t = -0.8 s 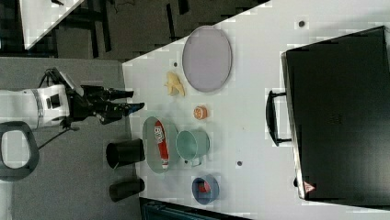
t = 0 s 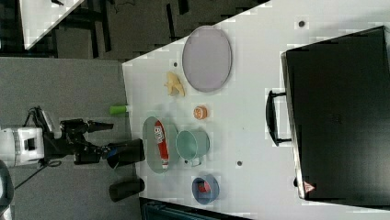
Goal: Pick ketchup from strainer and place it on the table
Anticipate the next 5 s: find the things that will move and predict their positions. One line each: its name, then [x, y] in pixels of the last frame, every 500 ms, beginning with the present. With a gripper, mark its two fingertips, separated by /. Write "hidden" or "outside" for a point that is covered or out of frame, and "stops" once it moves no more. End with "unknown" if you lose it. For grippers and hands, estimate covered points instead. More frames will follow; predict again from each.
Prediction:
red ketchup bottle: [161, 143] [161, 143] [161, 143] [161, 143] [161, 143] [162, 143] [162, 143] [162, 140] [156, 125] [151, 110] [154, 100]
robot gripper: [113, 126]/[117, 152] [116, 140]/[121, 155] [118, 153]/[125, 159] [132, 155]/[138, 156] [152, 150]/[159, 150] [158, 147]/[165, 147] [161, 144]/[167, 144] [160, 141]/[166, 141] [155, 127]/[162, 127] [149, 113]/[158, 113] [153, 104]/[163, 104]

